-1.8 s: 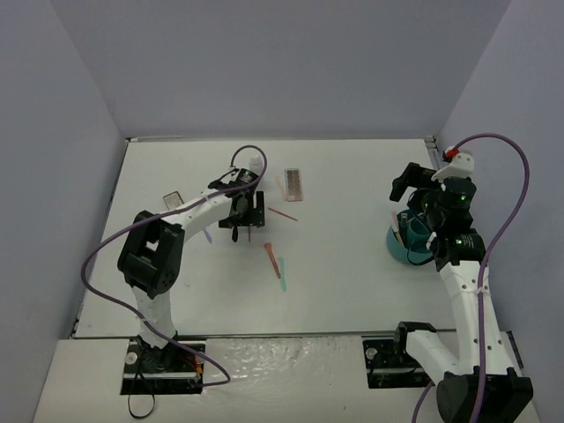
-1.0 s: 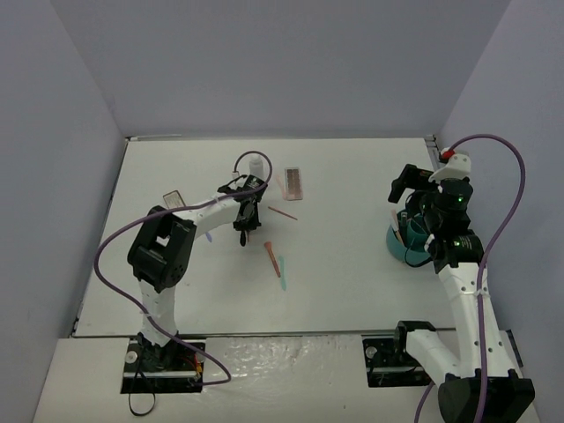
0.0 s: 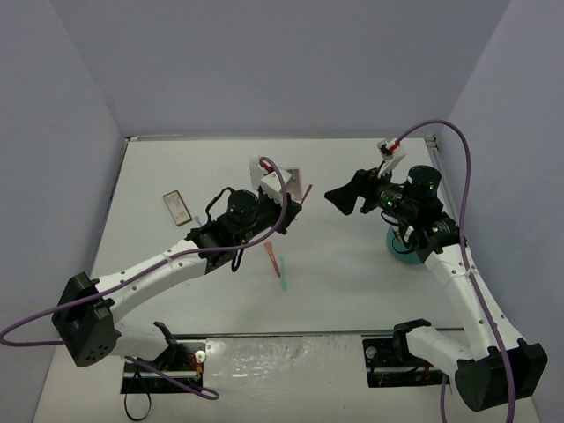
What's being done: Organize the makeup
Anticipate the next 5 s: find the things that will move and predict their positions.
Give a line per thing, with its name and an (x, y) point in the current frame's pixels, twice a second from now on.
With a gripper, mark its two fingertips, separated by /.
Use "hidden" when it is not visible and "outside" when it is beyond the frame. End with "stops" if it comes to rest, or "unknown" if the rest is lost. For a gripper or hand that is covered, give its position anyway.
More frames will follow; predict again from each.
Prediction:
thin pink makeup brush: (302, 200) (312, 198) (317, 195) (322, 194) (361, 192) hidden hidden (417, 215) (418, 214) (418, 214) hidden
robot's left gripper: (299, 205)/(300, 206) (309, 204)/(311, 205) (313, 200)/(315, 202) (310, 199)/(318, 206) (254, 195)/(286, 207) (198, 219)/(232, 223) (179, 226)/(213, 226) (179, 227)/(213, 226) (199, 234)/(231, 230) (248, 248)/(272, 246) (265, 256)/(277, 255)
robot's right gripper: (326, 194)/(345, 185) (312, 194)/(324, 188) (315, 192)/(318, 191) (318, 191)/(319, 190) (377, 180)/(379, 180) (422, 192)/(424, 193) (424, 200)/(426, 201) (414, 201)/(425, 207) (413, 180)/(444, 195) (393, 181)/(425, 191) (386, 188)/(420, 196)

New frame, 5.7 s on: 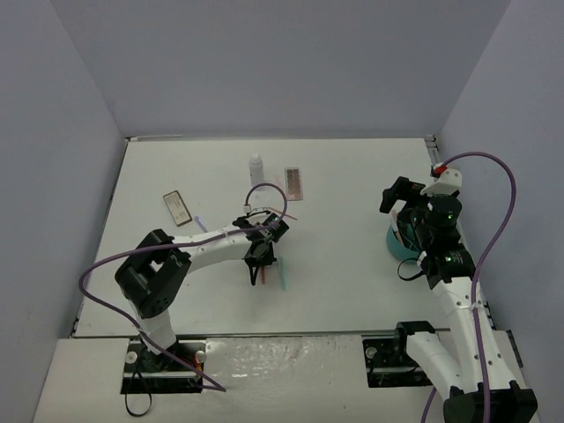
orange makeup brush: (263, 265) (278, 236) (293, 216) (300, 214) (299, 213) (325, 207) (380, 195) (430, 199) (421, 210) (416, 216) (416, 217)
robot's left gripper: (262, 263)/(264, 263) (270, 236)/(272, 237) (296, 217)/(299, 219) (301, 215)/(304, 217) (300, 213)/(303, 215) (282, 207)/(308, 224) (225, 206)/(258, 212) (193, 218)/(227, 222) (185, 220)/(218, 221) stops
robot's right gripper: (385, 191)/(419, 198) (352, 199)/(380, 197) (303, 211)/(320, 199) (295, 208)/(307, 201) (298, 207)/(300, 205) (314, 206)/(317, 205) (392, 185)/(396, 186) (436, 187)/(440, 189) (424, 196)/(428, 197) (418, 203)/(422, 206) (413, 196)/(433, 207)

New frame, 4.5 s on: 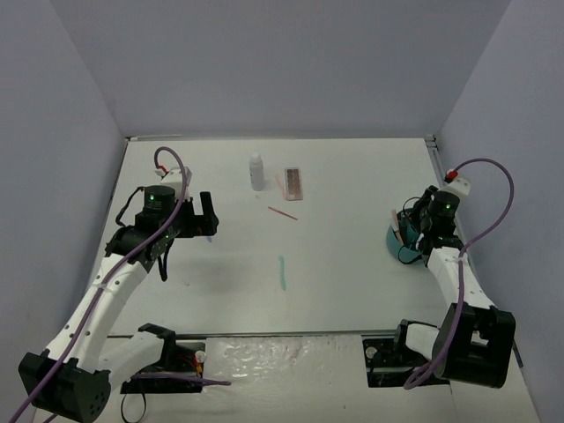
slim pink makeup pencil: (283, 213) (283, 213) (283, 213) (283, 213) (283, 213) (283, 213) (281, 215) (271, 223) (259, 232) (250, 237) (249, 238)
robot's left gripper: (185, 221)/(217, 220) (188, 220)/(220, 220) (220, 222)/(251, 220) (259, 222)/(281, 209) (270, 212)/(282, 201) (272, 220)/(281, 211) (272, 222)/(280, 214) (268, 225)/(274, 219) (251, 235)/(258, 231) (247, 238)/(254, 234) (248, 245)/(252, 242)
robot's right gripper: (418, 203)/(422, 206) (413, 196)/(433, 207) (400, 177)/(430, 187) (372, 184)/(406, 187) (367, 189)/(401, 191) stops

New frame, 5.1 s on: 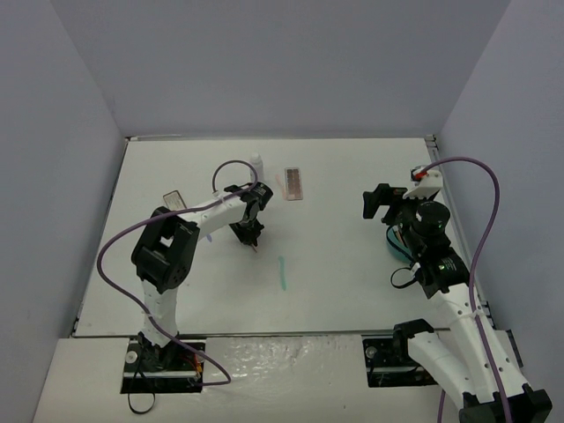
slim pink makeup pencil: (248, 239) (248, 240) hidden (317, 204) (325, 201) (337, 203) hidden hidden hidden hidden hidden
robot's left gripper: (249, 244)/(251, 243) (250, 235)/(252, 234) (291, 211)/(292, 212) (315, 211)/(316, 212) (320, 209)/(321, 210) (285, 198)/(312, 214) (183, 193)/(219, 193) (161, 206)/(199, 206) (160, 206)/(197, 206) (160, 207)/(197, 206) (175, 229)/(207, 219)
robot's right gripper: (365, 193)/(400, 193) (351, 199)/(383, 193) (329, 201)/(351, 188) (317, 198)/(330, 191) (318, 198)/(320, 197) (350, 192)/(352, 192) (422, 189)/(424, 190) (424, 193)/(426, 194) (412, 203)/(419, 206) (412, 188)/(433, 199) (396, 172)/(429, 181)

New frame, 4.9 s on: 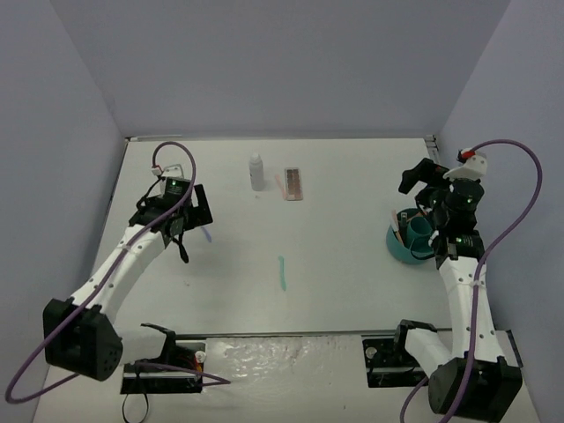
lavender eyebrow razor: (204, 229) (204, 229) (204, 229) (204, 229) hidden hidden (304, 202) (308, 202) hidden hidden hidden
robot's left gripper: (170, 225)/(203, 216) (191, 226)/(213, 216) (195, 232)/(208, 225) (202, 228)/(204, 227) (240, 200)/(243, 200) (292, 208)/(294, 210) (301, 205)/(303, 207) (302, 202)/(307, 206) (212, 193)/(247, 199) (172, 217)/(208, 217) (168, 218)/(205, 218)
robot's right gripper: (405, 172)/(437, 183) (382, 176)/(417, 180) (381, 179)/(417, 183) (381, 180)/(417, 183) (344, 188)/(372, 180) (302, 201)/(320, 189) (301, 194)/(310, 189) (306, 192)/(307, 191) (392, 180)/(395, 181) (446, 193)/(449, 194) (454, 205)/(456, 207)

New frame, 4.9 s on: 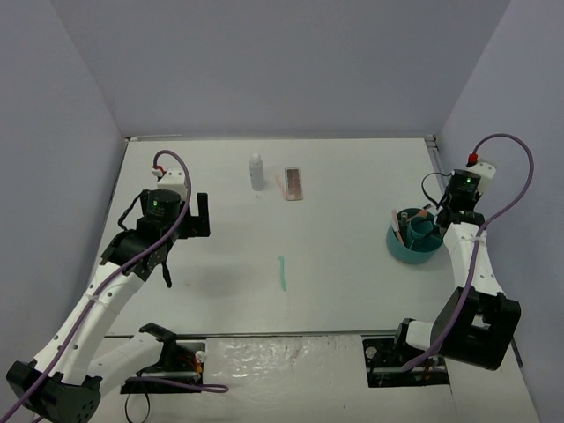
mint green eyebrow razor: (282, 273) (282, 273) (282, 273) (282, 273) (282, 273) (282, 273) (282, 273) hidden (306, 220) (307, 216) (309, 214)
robot's left gripper: (168, 218)/(205, 218) (167, 218)/(204, 218) (166, 218)/(202, 218) (193, 228)/(227, 228) (244, 257)/(276, 257) (268, 266)/(287, 266) (277, 270)/(284, 271) (284, 257)/(286, 257) (301, 222)/(304, 224) (307, 217)/(310, 219) (307, 214)/(310, 216)
robot's right gripper: (454, 205)/(456, 207) (442, 205)/(445, 207) (432, 197)/(454, 208) (410, 175)/(443, 187) (389, 180)/(422, 187) (376, 190)/(409, 194) (373, 192)/(406, 195) (354, 200)/(382, 198) (317, 204)/(334, 197) (308, 205)/(318, 201) (307, 206)/(308, 205)

